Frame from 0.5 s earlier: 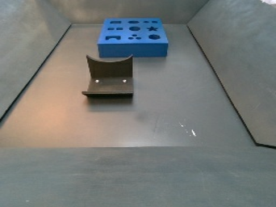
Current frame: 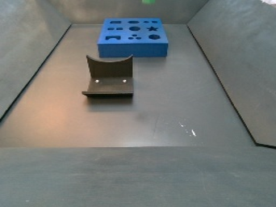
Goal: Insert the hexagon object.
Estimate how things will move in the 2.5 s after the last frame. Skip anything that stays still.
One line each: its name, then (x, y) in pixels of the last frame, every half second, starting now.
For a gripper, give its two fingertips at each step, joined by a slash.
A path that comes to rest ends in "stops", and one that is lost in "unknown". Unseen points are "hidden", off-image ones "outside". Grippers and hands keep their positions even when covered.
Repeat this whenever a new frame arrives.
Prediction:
green hexagonal peg: (149, 0) (150, 3) (151, 19) (152, 20) (153, 22) (154, 23)
robot gripper: outside outside (144, 16)/(158, 16) (145, 18)/(159, 18) (146, 20)/(161, 20) (147, 22)/(162, 22)

